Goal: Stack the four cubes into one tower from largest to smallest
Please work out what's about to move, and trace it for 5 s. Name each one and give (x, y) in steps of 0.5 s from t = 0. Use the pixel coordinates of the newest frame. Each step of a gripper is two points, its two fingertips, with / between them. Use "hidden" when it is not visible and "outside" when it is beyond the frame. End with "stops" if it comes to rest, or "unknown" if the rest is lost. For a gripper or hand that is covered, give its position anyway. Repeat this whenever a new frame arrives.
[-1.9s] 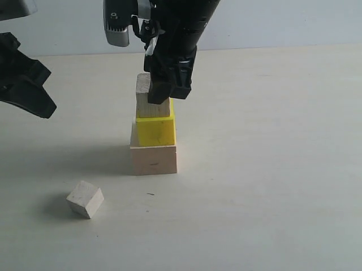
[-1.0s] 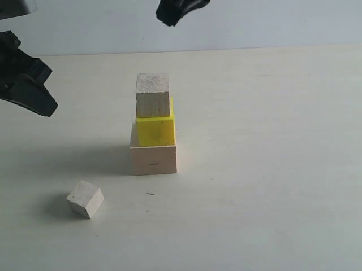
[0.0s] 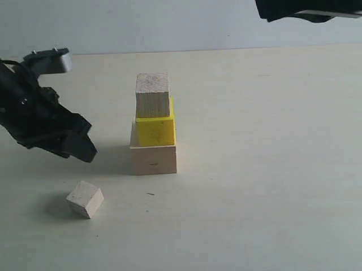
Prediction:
small pale wooden cube: (85, 199) (85, 199) (85, 199) (85, 199) (85, 200) (84, 201) (68, 151) (77, 58) (95, 31) (117, 30) (145, 54)
robot's left gripper: (71, 153)/(95, 157) (67, 174)/(92, 182) (70, 174)/(103, 183) (75, 186)/(107, 196) (76, 192)/(107, 204) (79, 197)/(101, 205) (58, 161)/(79, 173) (64, 34)/(90, 41) (80, 35)/(110, 28) (104, 26)/(135, 15) (132, 57)/(162, 48)
robot's right gripper: (261, 6)/(261, 6) outside outside outside outside outside outside (320, 8)/(320, 8) (321, 12)/(321, 12) stops

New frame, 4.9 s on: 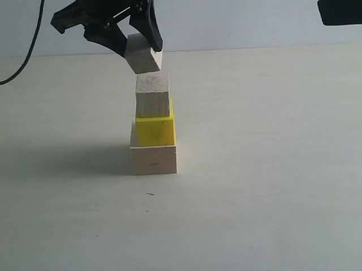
small pale wooden cube: (144, 53) (150, 57) (151, 59) (149, 65) (148, 71) (148, 71) (148, 71) (149, 72) (150, 73) stops
robot's left gripper: (132, 56)/(161, 47) (138, 60)/(169, 51) (133, 60)/(164, 51) (136, 71)/(167, 65) (136, 74)/(167, 67) (135, 74)/(167, 67) (135, 74)/(167, 67) (133, 74)/(169, 68) (132, 76)/(171, 70) (129, 62)/(169, 54) (111, 29)/(134, 26)
robot's right gripper: (321, 12)/(321, 12) (321, 12)/(321, 12) (321, 12)/(322, 12) (323, 13)/(323, 12) (323, 13)/(324, 13) (325, 16)/(326, 15) (325, 17)/(325, 17) (325, 18)/(325, 18) (325, 18)/(326, 18) (326, 18)/(326, 18) (266, 30)/(266, 30)

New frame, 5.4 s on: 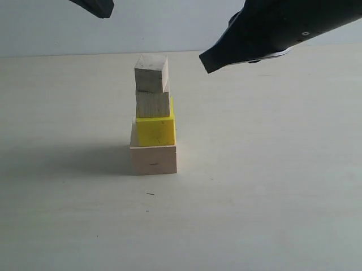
robot's left gripper: (106, 12)/(106, 12) (70, 51)/(70, 51) (62, 57)/(63, 57) (61, 56)/(62, 57) (60, 55)/(60, 55) (59, 55)/(59, 55) (58, 54)/(58, 54) (58, 54)/(58, 54) (58, 54)/(58, 54) (58, 54)/(58, 54) (55, 53)/(56, 53)
robot's right gripper: (221, 53)/(221, 53) (203, 65)/(203, 65) (189, 60)/(189, 60) (186, 69)/(187, 68) (184, 74)/(184, 74) (184, 80)/(184, 79) (183, 71)/(183, 71) (174, 73)/(174, 72) (170, 73)/(170, 73) (169, 73)/(169, 72) (201, 45)/(201, 45)

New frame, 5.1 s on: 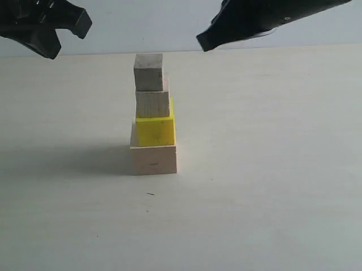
robot's left gripper: (52, 51)/(53, 51) (5, 44)/(6, 44) outside outside outside outside outside outside outside outside outside
robot's right gripper: (217, 28)/(217, 28) (277, 10)/(277, 10) (297, 21)/(297, 21) outside outside stops

